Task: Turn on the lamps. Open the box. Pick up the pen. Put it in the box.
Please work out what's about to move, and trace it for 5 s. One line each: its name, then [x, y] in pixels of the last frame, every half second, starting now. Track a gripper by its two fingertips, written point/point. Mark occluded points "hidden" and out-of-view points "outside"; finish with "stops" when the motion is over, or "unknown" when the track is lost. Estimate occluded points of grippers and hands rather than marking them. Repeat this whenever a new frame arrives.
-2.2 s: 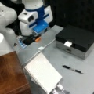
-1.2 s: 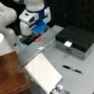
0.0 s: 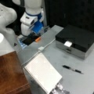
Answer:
gripper: [30, 35]/[37, 28] [30, 38]/[36, 31] [29, 39]/[36, 32] [32, 37]/[34, 34] [33, 38]/[33, 38] [33, 39]/[33, 39] [35, 40]/[35, 40] [36, 42]/[36, 42] [37, 45]/[37, 45] [38, 47]/[38, 47] [38, 48]/[38, 48]

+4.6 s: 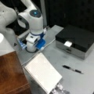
gripper: [38, 47]/[38, 47] [38, 48]/[38, 48] [38, 49]/[38, 49] [39, 50]/[39, 50] [39, 50]/[39, 50] [38, 47]/[38, 47] [37, 43]/[37, 43] [37, 40]/[37, 40] [37, 40]/[40, 37] [36, 39]/[43, 33] [37, 37]/[45, 31]

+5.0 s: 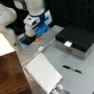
gripper: [37, 37]/[45, 31] [45, 39]/[54, 32] [52, 41]/[61, 34] [57, 44]/[66, 36] [64, 43]/[72, 34] [67, 45]/[73, 34] [66, 47]/[71, 35] [67, 47]/[71, 36] [67, 48]/[70, 37] [66, 48]/[69, 37] [65, 49]/[68, 38]

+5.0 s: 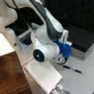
gripper: [65, 49]/[68, 38] [66, 49]/[68, 38] [66, 48]/[68, 40] [67, 45]/[68, 43] [67, 44]/[67, 44] [67, 45]/[68, 43] [66, 48]/[68, 39] [67, 48]/[69, 38] [68, 48]/[71, 37] [69, 46]/[70, 39] [69, 43]/[70, 42]

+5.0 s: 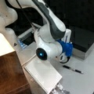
black box lid with white tab: [77, 36] [77, 35] [78, 33] [79, 29] [81, 25] [82, 23] [83, 22] [83, 22] [84, 20] [85, 18] [85, 18]
gripper: [69, 43]/[70, 42] [69, 43]/[69, 42] [70, 37]/[70, 36] [71, 30]/[72, 29] [73, 23]/[74, 22] [76, 17]/[77, 15] [77, 14]/[78, 13] [78, 14]/[78, 13] [78, 15]/[79, 12] [79, 14]/[83, 3] [79, 14]/[83, 3]

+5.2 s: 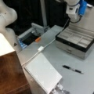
gripper: [78, 14]/[83, 2] [77, 13]/[82, 1] [74, 17]/[80, 5] [69, 22]/[76, 10] [63, 29]/[69, 19] [58, 34]/[65, 26] [57, 40]/[63, 33] [62, 45]/[64, 37] [67, 52]/[64, 43] [70, 55]/[64, 46] [69, 59]/[64, 50]

